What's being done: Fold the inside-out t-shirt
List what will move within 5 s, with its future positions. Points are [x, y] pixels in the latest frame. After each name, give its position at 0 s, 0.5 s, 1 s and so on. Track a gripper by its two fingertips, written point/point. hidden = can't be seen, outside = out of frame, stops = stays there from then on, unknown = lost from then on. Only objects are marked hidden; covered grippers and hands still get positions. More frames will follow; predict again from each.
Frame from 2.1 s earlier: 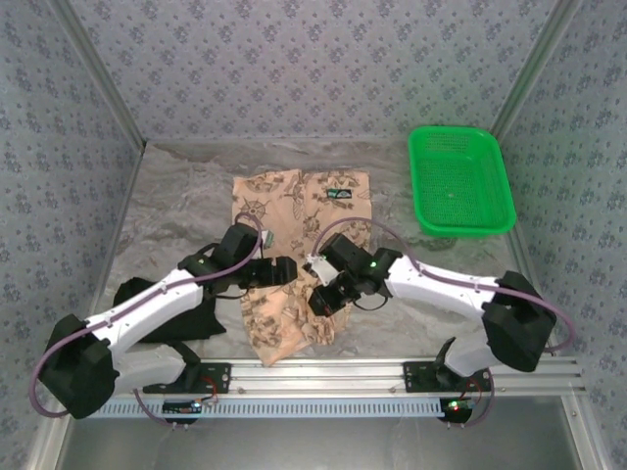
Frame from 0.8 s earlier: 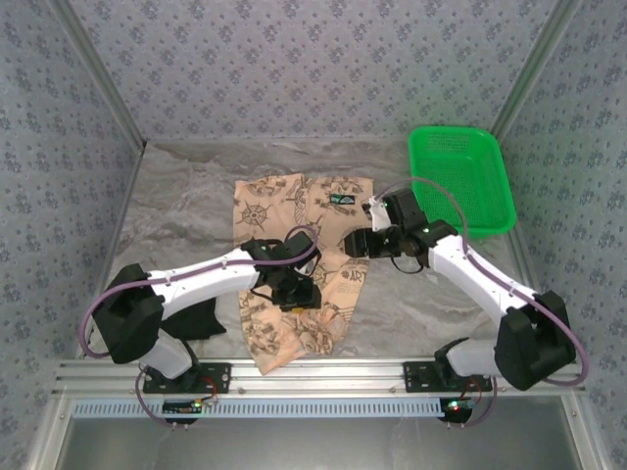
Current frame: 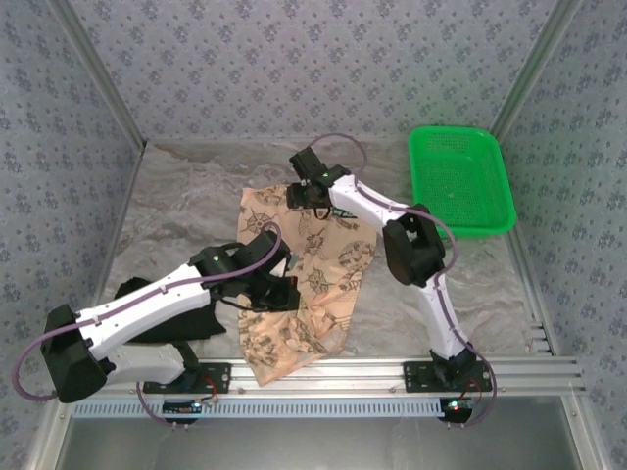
peach printed t-shirt: [303, 269] [303, 269] [301, 271] [302, 265] [307, 258] [310, 257] [310, 257] [309, 253] [305, 237] [324, 228] [343, 227]
robot's left gripper: [297, 307]/[297, 307] [295, 309]/[295, 309] [280, 294]/[280, 295] [267, 278]/[268, 279] [285, 297]/[285, 297] [294, 303]/[294, 304] [296, 307]/[297, 307] [293, 306]/[293, 306] [244, 218]/[244, 219] [249, 216]/[249, 216] [239, 165]/[239, 166]
robot's right gripper: [295, 200]/[314, 200] [306, 193]/[319, 194] [312, 192]/[312, 192] [345, 140]/[348, 141] [351, 190]/[357, 191] [356, 187]/[366, 189] [360, 182]/[366, 184] [361, 183]/[361, 183] [389, 127]/[390, 127] [445, 132]/[445, 132] [434, 113]/[434, 114]

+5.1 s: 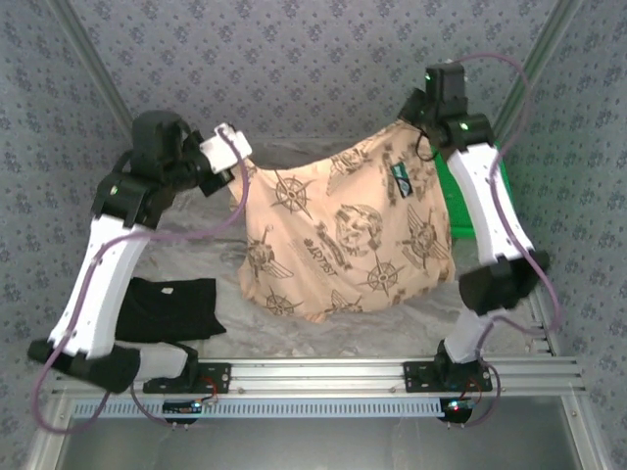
peach printed t-shirt: [347, 227] [285, 120] [297, 167] [289, 239] [285, 255] stops
robot's left gripper: [235, 153]/[236, 153] [192, 50]/[193, 51] [246, 197]/[246, 197] [268, 271]/[276, 296] [224, 213]/[250, 213] [206, 212]/[229, 205] [194, 223]/[214, 213] [182, 232]/[201, 221] [210, 200]/[228, 192] [219, 208]/[237, 201] [212, 207]/[229, 200]
robot's right gripper: [418, 106]/[419, 107] [415, 60]/[415, 60] [413, 155]/[413, 155] [398, 256]/[409, 263] [355, 217]/[367, 221] [358, 185]/[371, 184] [371, 197]/[380, 194] [389, 193]/[391, 193] [376, 187]/[383, 187] [367, 190]/[375, 189] [368, 183]/[368, 183]

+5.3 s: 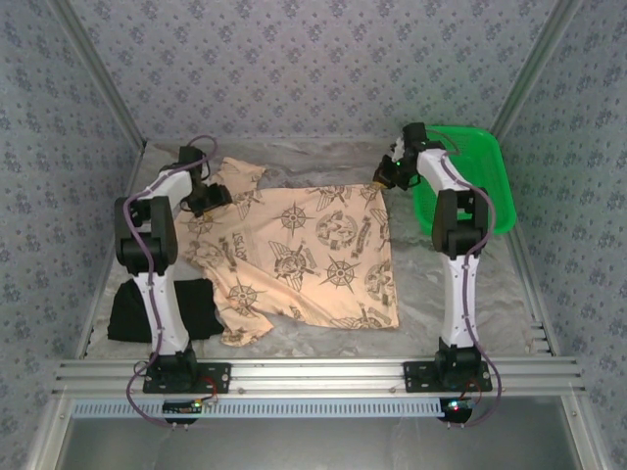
peach printed t-shirt: [284, 252] [284, 248] [284, 248] [284, 248] [292, 246] [303, 244] [307, 238] [311, 232] stops
robot's left gripper: [210, 213]/[226, 205] [204, 214]/[219, 205] [208, 194]/[224, 185] [227, 178]/[242, 171] [226, 168]/[240, 161] [242, 170]/[259, 164] [223, 212]/[241, 205] [237, 205]/[252, 200] [239, 202]/[257, 197] [224, 229]/[243, 221] [219, 235]/[238, 225]
robot's right gripper: [374, 182]/[374, 183] [378, 169]/[380, 171] [371, 163]/[377, 165] [357, 234]/[363, 235] [377, 230]/[382, 231] [385, 205]/[392, 206] [274, 259]/[281, 255] [296, 263]/[301, 260] [286, 268]/[294, 262] [245, 316]/[250, 303] [245, 315]/[245, 314]

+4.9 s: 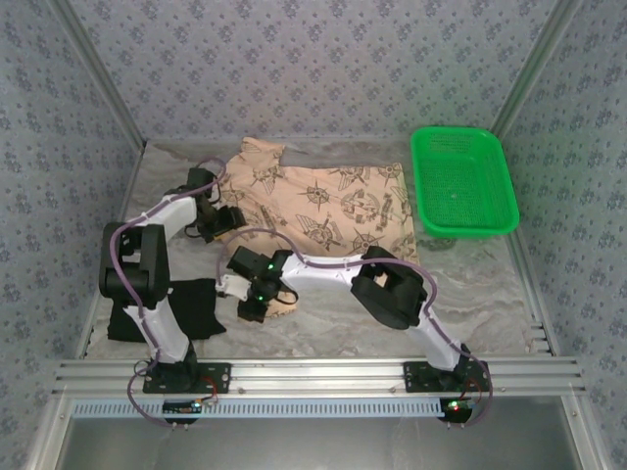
robot's left gripper: [222, 235]/[240, 226] [204, 224]/[223, 212] [197, 238]/[215, 223] [199, 242]/[217, 228] [205, 245]/[223, 232] [216, 247]/[236, 235] [209, 228]/[230, 218] [218, 223]/[240, 214] [246, 290]/[269, 282] [239, 315]/[242, 313] [232, 326]/[250, 318]
robot's right gripper: [245, 315]/[245, 315] [235, 304]/[239, 289] [245, 311]/[245, 311] [240, 285]/[240, 284] [263, 326]/[266, 319] [281, 272]/[292, 262] [323, 266]/[338, 261] [344, 258]/[361, 256] [402, 266]/[419, 272] [417, 265]/[432, 272] [418, 265]/[434, 274]

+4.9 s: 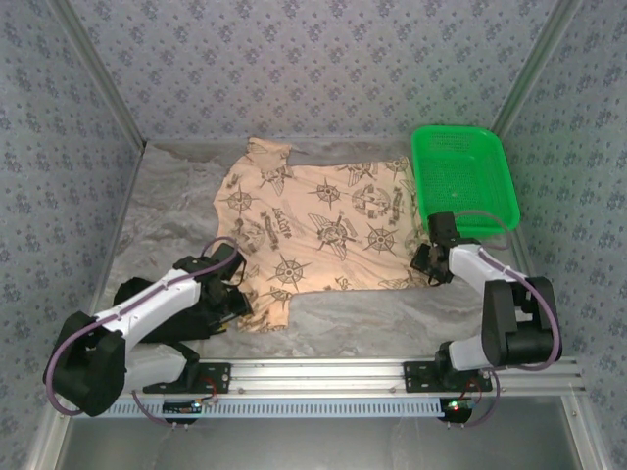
robot's left gripper: [229, 325]/[246, 317] [238, 338]/[254, 332] [234, 333]/[235, 332] [212, 307]/[212, 307] [210, 309]/[211, 309] [205, 297]/[205, 297] [213, 258]/[213, 258] [231, 217]/[234, 217] [212, 208]/[235, 202] [218, 273]/[230, 270] [192, 278]/[193, 278]
robot's right gripper: [419, 264]/[434, 272] [435, 274]/[449, 288] [443, 290]/[443, 291] [427, 278]/[436, 289] [408, 305]/[410, 308] [418, 305]/[418, 306] [413, 263]/[413, 263] [412, 243]/[412, 244] [405, 233]/[414, 244] [392, 265]/[398, 268] [395, 273]/[405, 279]

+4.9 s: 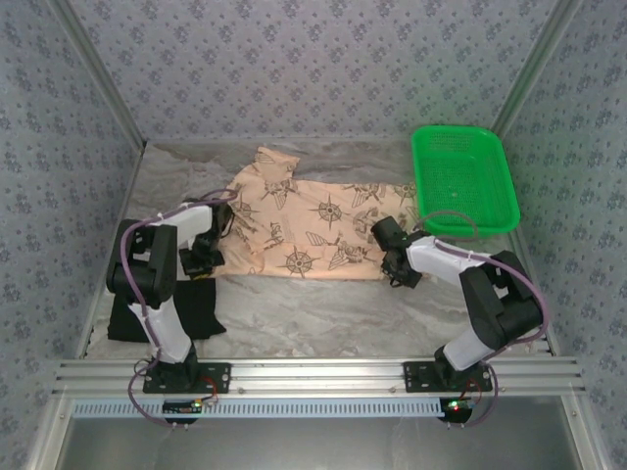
peach printed t-shirt: [311, 224] [312, 226] [311, 226] [310, 227] [307, 228] [307, 228] [307, 228] [305, 228] [305, 226] [303, 230] [301, 235]
folded black garment: [165, 309] [165, 309] [164, 310] [159, 314] [154, 317] stops
robot's left gripper: [196, 278]/[197, 278] [210, 255]/[218, 253] [219, 279]/[226, 277] [207, 280]/[214, 277] [201, 283]/[209, 278] [201, 281]/[209, 276] [199, 278]/[207, 273] [199, 261]/[208, 255] [205, 266]/[213, 261] [191, 261]/[200, 255] [212, 215]/[223, 208]
robot's right gripper: [398, 272]/[405, 277] [404, 261]/[410, 264] [401, 245]/[407, 247] [328, 229]/[341, 226] [244, 257]/[253, 245] [252, 233]/[252, 233] [283, 197]/[294, 193] [237, 240]/[241, 237] [275, 213]/[279, 212] [292, 217]/[302, 215] [332, 277]/[341, 275]

